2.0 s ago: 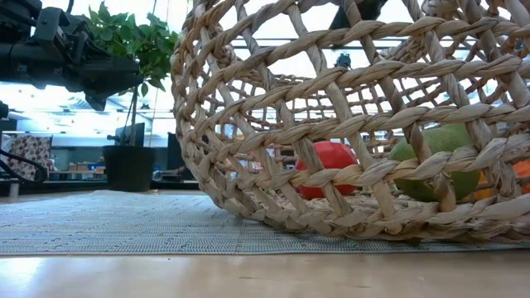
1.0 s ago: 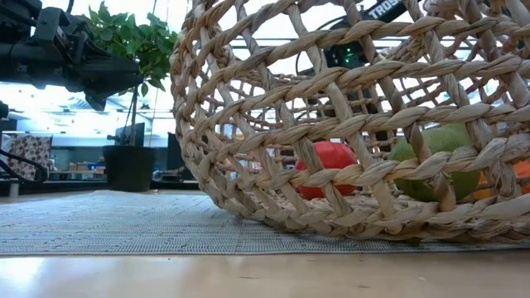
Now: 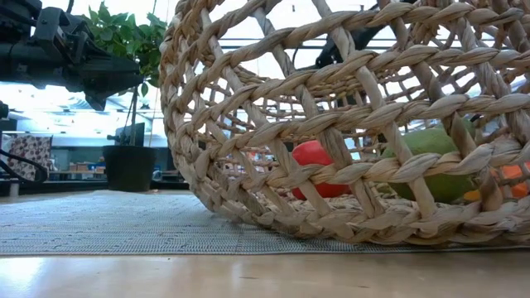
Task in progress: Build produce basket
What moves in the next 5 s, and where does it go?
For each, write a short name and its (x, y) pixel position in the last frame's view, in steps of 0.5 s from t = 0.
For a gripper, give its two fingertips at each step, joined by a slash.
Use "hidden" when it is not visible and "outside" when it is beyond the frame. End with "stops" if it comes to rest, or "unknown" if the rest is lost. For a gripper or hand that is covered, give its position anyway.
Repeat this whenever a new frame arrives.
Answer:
green cucumber: hidden hidden hidden (354, 145) (343, 73) (331, 2) (320, 3) (293, 64) (252, 168) (253, 180) (253, 180)
right gripper: (348, 184)/(379, 184) (353, 186)/(373, 186) (354, 185)/(371, 185) (346, 146)/(361, 146) outside outside outside (287, 58)/(303, 63) (276, 76)/(313, 70) (330, 15)/(344, 17) (283, 78)/(296, 79)

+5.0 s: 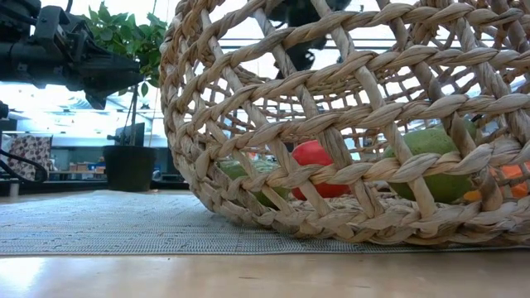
woven basket: (364, 112) (306, 108) (247, 103) (172, 106) (181, 108) stops
green cucumber: (253, 180) (208, 168) (164, 157) (132, 161) (152, 180) stops
red tomato: (321, 170) (290, 164) (259, 159) (229, 156) (238, 164) stops
green pear: (431, 163) (396, 159) (361, 154) (279, 154) (291, 154) stops
yellow bell pepper: (470, 179) (470, 179) (470, 179) (470, 179) (470, 179) (470, 179) (470, 179) (470, 179) (470, 178) (472, 177) (463, 161)
right gripper: (283, 78)/(296, 79) (255, 72)/(267, 75) (227, 66)/(238, 71) (222, 81)/(234, 84) (232, 76)/(247, 78) (334, 63)/(341, 61) (395, 83)/(397, 80) (430, 126)/(426, 123) (452, 160)/(446, 158) (453, 174)/(450, 171) (443, 155)/(444, 155)

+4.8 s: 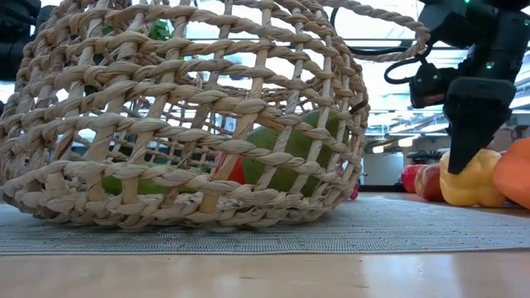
woven basket: (183, 108) (182, 108) (181, 108) (181, 108) (181, 108) (181, 108) (181, 108) (181, 108) (181, 108) (181, 109) (201, 88)
green cucumber: (153, 180) (152, 180) (152, 180) (152, 180) (152, 180) (152, 180) (152, 180) (152, 180) (152, 180) (152, 180) (157, 150)
green pear: (292, 155) (291, 154) (291, 154) (291, 154) (291, 154) (291, 154) (291, 154) (291, 154) (291, 154) (291, 155) (298, 128)
yellow bell pepper: (473, 178) (449, 135) (418, 74) (353, 13) hidden hidden hidden hidden hidden (191, 103) hidden
orange fruit: (527, 173) (527, 173) (527, 173) (527, 173) (527, 173) (527, 173) (511, 176) stops
right gripper: (453, 174)/(450, 171) (427, 127)/(435, 129) (399, 66)/(409, 71) outside outside outside outside outside outside (181, 92)/(205, 98) (203, 56)/(225, 59)

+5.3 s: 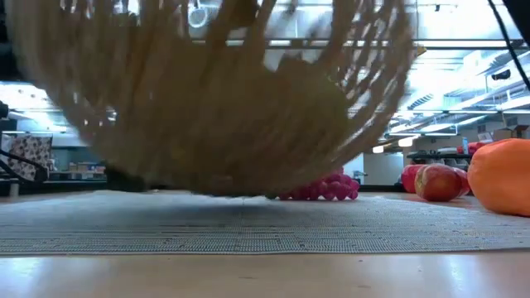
woven basket: (215, 73) (277, 78) (281, 83) (264, 94) (242, 111) stops
green cucumber: (161, 128) (147, 103) (147, 107) (164, 138) (196, 178) stops
green pear: (302, 108) hidden hidden hidden (310, 160) (306, 161) stops
right gripper: (222, 29)/(240, 29) outside outside outside (230, 19)/(243, 21) (261, 34)/(274, 34) (320, 64)/(328, 61) (383, 107)/(392, 106) (427, 168)/(432, 164) (434, 188)/(441, 184) (429, 188)/(436, 184)

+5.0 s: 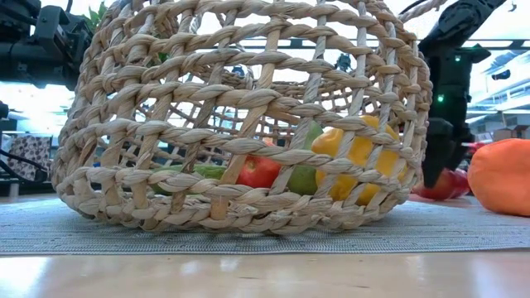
dark red apple: (433, 182) (388, 106) (351, 26) hidden hidden hidden hidden hidden hidden (220, 128) (228, 166)
right gripper: (429, 188)/(436, 184) (383, 110)/(392, 108) (346, 28)/(356, 28) outside outside outside outside outside outside (213, 108)/(238, 114) (224, 70)/(244, 69)

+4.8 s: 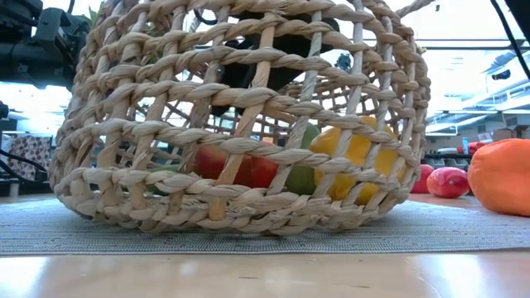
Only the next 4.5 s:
pinkish-red oval fruit: (448, 182) (448, 182) (448, 182) (448, 182) (448, 182) (448, 182) (447, 182) (446, 182) (406, 136) (352, 49)
right gripper: (215, 114)/(242, 113) (232, 26)/(247, 25) outside (369, 51)/(382, 51) (394, 110)/(422, 110) (415, 160)/(454, 159) (421, 171)/(457, 169) (426, 183)/(459, 178) (394, 140)/(419, 136) (344, 50)/(361, 48)

